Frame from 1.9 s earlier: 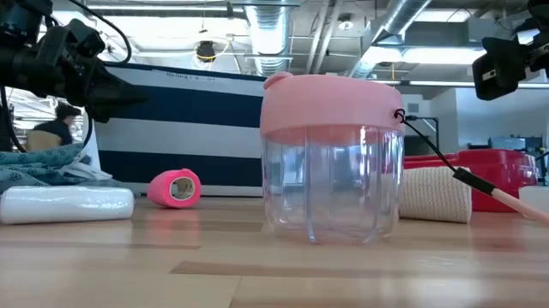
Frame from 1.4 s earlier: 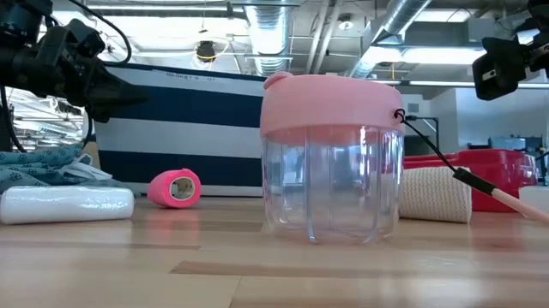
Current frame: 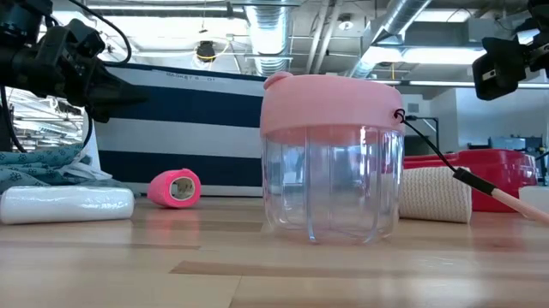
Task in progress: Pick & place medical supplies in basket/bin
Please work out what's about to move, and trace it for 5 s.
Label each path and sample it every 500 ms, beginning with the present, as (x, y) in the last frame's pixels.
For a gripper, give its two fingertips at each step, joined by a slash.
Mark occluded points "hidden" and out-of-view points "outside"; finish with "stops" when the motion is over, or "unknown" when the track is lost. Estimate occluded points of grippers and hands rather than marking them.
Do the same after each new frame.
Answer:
robot's left gripper: (147, 99)/(147, 99) (147, 99)/(147, 99) (147, 98)/(147, 98) (147, 99)/(147, 99) (147, 98)/(147, 98) (147, 98)/(147, 98) (147, 98)/(147, 98) (149, 100)/(149, 100) (151, 44)/(150, 42) (155, 15)/(148, 2) outside
robot's right gripper: (539, 14)/(488, 44) (539, 14)/(488, 44) (539, 14)/(487, 44) (539, 14)/(487, 44) (539, 14)/(488, 43) (539, 14)/(487, 44) (537, 15)/(486, 41) (483, 4)/(457, 22) (468, 2)/(446, 19) (432, 25)/(414, 45) (425, 123)/(412, 135)

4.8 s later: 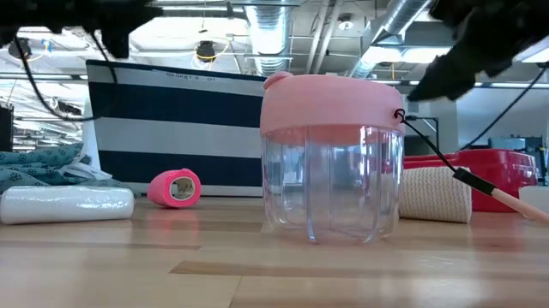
beige elastic bandage roll: (433, 194) (433, 194) (423, 192) (417, 191) hidden hidden hidden hidden hidden hidden hidden
robot's left gripper: (163, 7)/outside outside outside outside outside outside outside outside outside outside outside
robot's right gripper: (419, 89)/(407, 103) (427, 147)/(416, 158) (409, 192)/(404, 202) (402, 209)/(395, 215) (404, 164)/(401, 172) outside (250, 36)/(254, 39) (222, 103)/(227, 103) (225, 61)/(234, 61) outside/(285, 4) outside

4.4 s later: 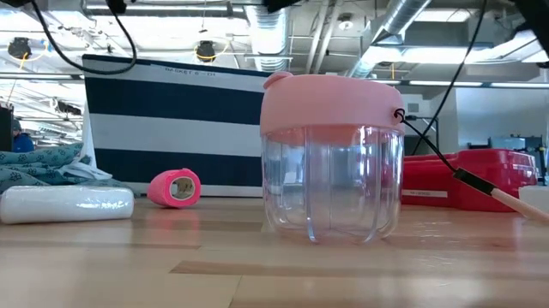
pink tape roll: (174, 188) (174, 188) (174, 188) (174, 188) (174, 188) (174, 188) (178, 189) (187, 178) hidden hidden hidden
robot's left gripper: outside outside outside (212, 38)/(197, 36) (182, 124)/(164, 125) (185, 161)/(159, 165) (189, 197)/(164, 202) (200, 175)/(193, 174) (251, 78)/(248, 79) (239, 45)/(242, 48) (203, 119)/(209, 122)
robot's right gripper: (267, 4)/(271, 11) outside outside/(317, 2) outside/(323, 4) outside/(323, 5) outside/(323, 4) outside/(323, 4) outside/(324, 1) outside outside outside

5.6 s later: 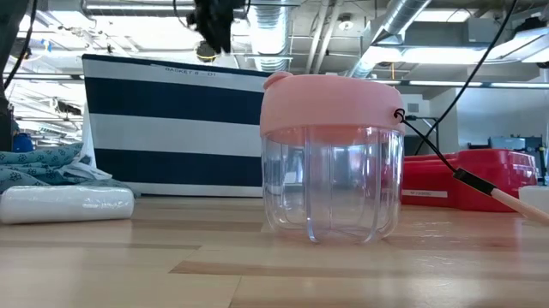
white wrapped gauze roll: (67, 204) (67, 204) (67, 204) (67, 204) (69, 204) (126, 147) (206, 21) hidden hidden hidden hidden
robot's left gripper: (220, 56)/(227, 55) (196, 8)/(196, 2) (103, 63)/(107, 56) (83, 145)/(87, 133) (69, 207)/(62, 199) (112, 189)/(112, 188) (210, 16)/(211, 16) (175, 77)/(177, 78) (182, 102)/(186, 103) (187, 83)/(196, 85) (225, 19)/(232, 13)
robot's right gripper: outside outside outside outside outside outside outside outside (316, 11)/(314, 19) outside outside/(357, 2)

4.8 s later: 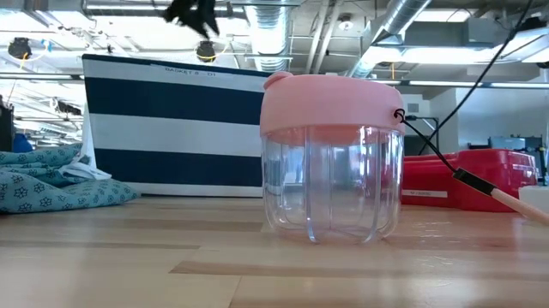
robot's left gripper: (210, 41)/(218, 38) outside outside (171, 8)/(180, 3) (170, 9)/(178, 5) (169, 10)/(178, 6) (169, 10)/(178, 6) (169, 10)/(178, 6) (172, 9)/(181, 4) (176, 14)/(185, 13) (176, 17)/(186, 15)
robot's right gripper: outside (361, 42)/(355, 50) (357, 77)/(353, 87) (333, 112)/(332, 118) (301, 123)/(302, 131) (302, 171)/(304, 176) (288, 180)/(290, 182) (285, 8)/(285, 16) (249, 0)/(253, 6) (216, 97)/(222, 100) (217, 122)/(227, 124)

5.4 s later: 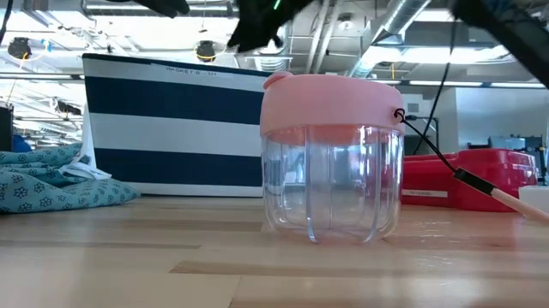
robot's left gripper: (176, 17)/(186, 14) (175, 20)/(185, 16) (172, 24)/(182, 20) (171, 25)/(180, 22) (173, 25)/(184, 19) (172, 28)/(182, 20) (172, 29)/(182, 21) (170, 28)/(180, 20) (170, 27)/(180, 20) (171, 27)/(180, 20) (174, 23)/(183, 17)
robot's right gripper: (229, 46)/(237, 51) outside outside/(389, 23) (512, 80)/(468, 94) (471, 123)/(446, 132) (486, 127)/(447, 152) (467, 172)/(438, 191) (453, 247)/(431, 251) (438, 193)/(437, 194) outside outside

